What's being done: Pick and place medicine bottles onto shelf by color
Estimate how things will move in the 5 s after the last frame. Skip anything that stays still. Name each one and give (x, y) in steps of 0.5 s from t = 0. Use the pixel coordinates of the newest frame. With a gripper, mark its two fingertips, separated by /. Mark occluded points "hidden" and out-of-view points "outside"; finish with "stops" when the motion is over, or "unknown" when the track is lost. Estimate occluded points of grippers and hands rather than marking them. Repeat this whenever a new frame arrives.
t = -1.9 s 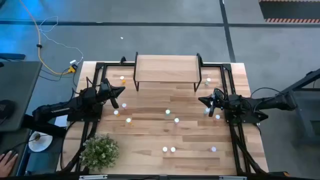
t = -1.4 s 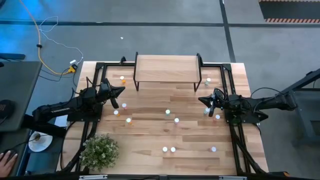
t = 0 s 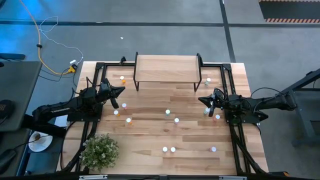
robot's right gripper: (198, 98)/(198, 98) (198, 98)/(198, 98) (198, 98)/(198, 98) (198, 98)/(198, 98) (198, 98)/(198, 98) (198, 99)/(198, 99) (198, 99)/(198, 99) (198, 98)/(198, 97) (202, 94)/(202, 92) (201, 96)/(202, 95) (205, 104)/(207, 103)

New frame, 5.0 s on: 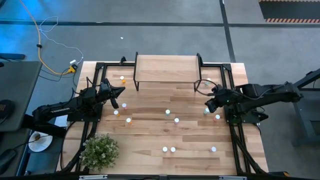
robot's right gripper: (205, 104)/(207, 103) (210, 107)/(212, 106) (211, 110)/(214, 108) (209, 110)/(213, 107) (206, 111)/(212, 109) (205, 114)/(210, 112) (207, 112)/(213, 110) (205, 111)/(210, 109) (204, 111)/(209, 109) stops

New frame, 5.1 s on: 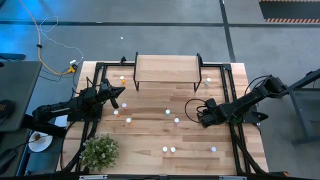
robot's right gripper: (205, 111)/(208, 110) (202, 111)/(205, 110) (196, 108)/(199, 107) (190, 94)/(193, 92) (193, 73)/(195, 71) (193, 57)/(196, 55) (190, 58)/(192, 56) stops

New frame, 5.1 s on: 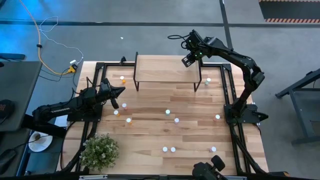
robot's left gripper: (126, 88)/(126, 88) (126, 88)/(126, 88) (126, 88)/(126, 88) (125, 88)/(126, 88) (125, 87)/(126, 89) (125, 86)/(126, 90) (124, 86)/(126, 92) (125, 89)/(127, 94) (127, 93)/(129, 97) (123, 98)/(126, 101) (122, 101)/(126, 104)
robot's right gripper: (189, 59)/(192, 58) (189, 60)/(193, 57) (188, 59)/(193, 56) (189, 56)/(193, 53) (188, 56)/(193, 53) (188, 52)/(193, 49) (192, 53)/(197, 50) (193, 58)/(198, 54) stops

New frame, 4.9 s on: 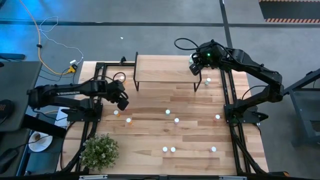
pink bottle with white cap: (125, 107) hidden hidden hidden hidden hidden hidden (139, 90) (140, 89) stops
robot's left gripper: (122, 100)/(126, 104) (122, 103)/(126, 107) (122, 103)/(126, 107) (124, 104)/(127, 107) (124, 104)/(126, 107) (128, 103)/(130, 106) (135, 97)/(136, 100) (138, 88)/(139, 92) (140, 87)/(141, 90) stops
robot's right gripper: (193, 60)/(198, 56) (193, 60)/(198, 56) (193, 60)/(198, 56) (193, 60)/(198, 56) (193, 60)/(198, 56) (193, 60)/(198, 56) (192, 62)/(196, 58) (184, 73)/(187, 68) (168, 86)/(169, 80) (162, 93)/(164, 87) (171, 96)/(173, 90)

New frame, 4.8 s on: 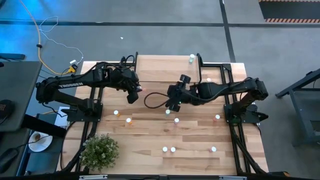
pink bottle with white cap: (142, 89) (142, 89) (145, 90) (148, 92) (151, 93) (153, 93) (154, 93) (154, 93) (156, 91) (160, 86) (164, 81)
robot's left gripper: (140, 86)/(142, 90) (140, 86)/(142, 90) (141, 86)/(142, 89) (145, 89)/(146, 93) (151, 92)/(152, 95) (153, 92)/(154, 95) (153, 91)/(154, 95) (153, 91)/(154, 95) (153, 90)/(155, 96) (153, 88)/(154, 94) (146, 80)/(148, 87)
robot's right gripper: (170, 93)/(172, 87) (165, 100)/(167, 94) (156, 98)/(158, 91) (152, 98)/(153, 90) (152, 98)/(154, 91) (152, 97)/(154, 91) (152, 97)/(153, 93) (153, 96)/(153, 93) (153, 96)/(153, 93) (154, 95)/(155, 92) (159, 87)/(160, 85)

